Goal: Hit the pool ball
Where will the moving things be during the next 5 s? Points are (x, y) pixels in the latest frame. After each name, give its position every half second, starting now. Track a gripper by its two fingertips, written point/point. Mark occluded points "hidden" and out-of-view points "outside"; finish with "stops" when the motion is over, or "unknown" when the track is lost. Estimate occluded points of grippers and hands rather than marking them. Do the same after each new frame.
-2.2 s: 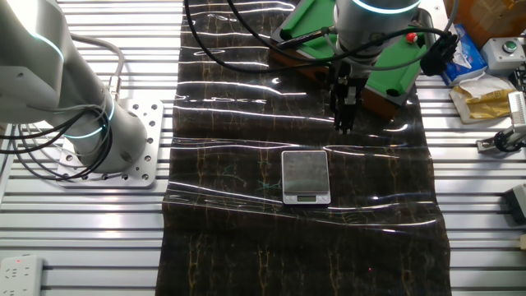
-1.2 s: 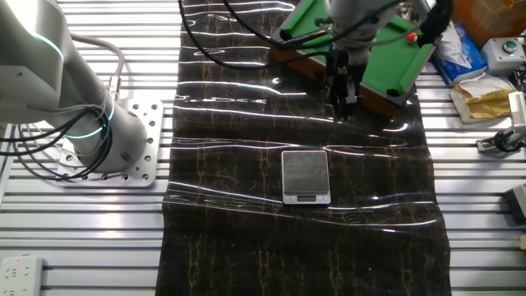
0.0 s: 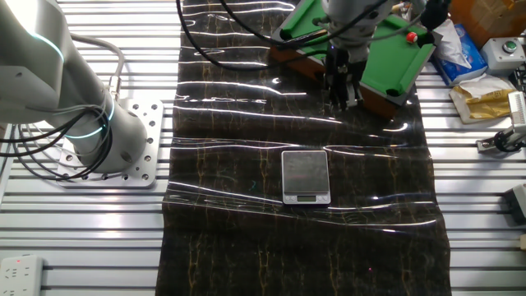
gripper: (335, 111)/(335, 111) (335, 110)/(335, 110) (334, 111)/(334, 111) (334, 111)/(334, 111) (334, 110)/(334, 110) (334, 111)/(334, 111) (330, 107)/(330, 107) (321, 78)/(321, 78) (315, 50)/(315, 50) (311, 32)/(312, 34) (308, 26)/(312, 35)

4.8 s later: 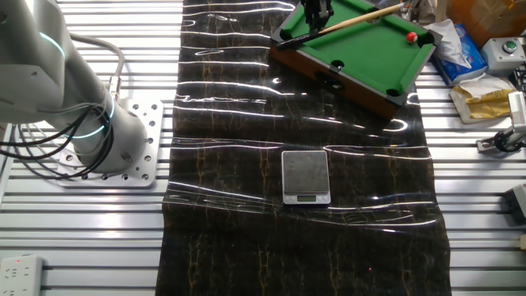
wooden pool cue with black handle: (340, 25) (340, 25) (340, 25) (340, 25) (340, 25) (340, 25) (343, 28) (344, 20) (345, 13) (345, 7) (338, 6)
gripper: (310, 27)/(311, 33) (308, 28)/(313, 40) (313, 26)/(317, 39) (326, 23)/(331, 35) (326, 27)/(334, 37) (326, 34)/(334, 43) (328, 37)/(331, 40) (330, 27)/(332, 31) (331, 17)/(332, 22) (329, 8)/(329, 13) (322, 4)/(321, 8)

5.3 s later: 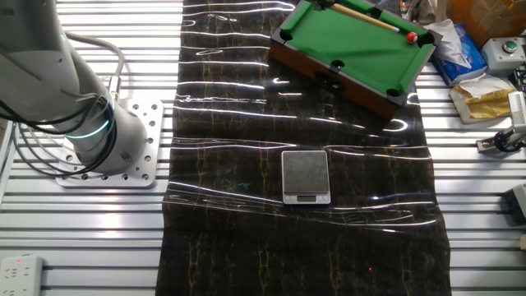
wooden pool cue with black handle: (333, 6) (334, 8) (335, 10) (337, 11) (342, 18) (361, 15) (359, 10) (353, 4) (346, 2) (339, 3) (334, 6)
gripper: (318, 6)/(317, 11) (318, 8)/(317, 13) (318, 10)/(318, 15) (321, 11)/(320, 16) (325, 17)/(324, 22) (344, 15)/(344, 20) (341, 11)/(340, 16) (336, 3)/(335, 8) (329, 1)/(328, 6) (319, 2)/(318, 7) (319, 5)/(318, 10)

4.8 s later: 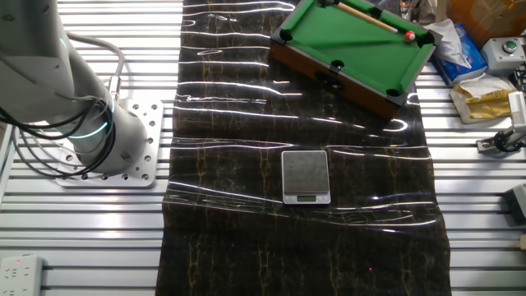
wooden pool cue with black handle: (334, 3) (335, 10) (344, 13) (345, 10) (346, 7) (339, 2) (334, 14) (326, 27) (324, 37) (324, 44) (324, 46)
gripper: (319, 3)/(318, 8) (320, 9)/(319, 14) (329, 13)/(328, 18) (330, 12)/(329, 17) (330, 8)/(329, 13) (324, 2)/(323, 7) (316, 17)/(316, 21) (308, 30)/(308, 35) (308, 39)/(308, 44) (308, 46)/(308, 51) (308, 49)/(308, 54)

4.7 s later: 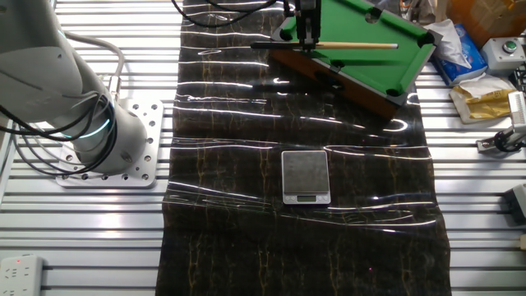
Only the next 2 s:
gripper: (308, 49)/(308, 53) (307, 48)/(307, 54) (306, 37)/(309, 57) (306, 28)/(311, 60) (306, 26)/(311, 59)

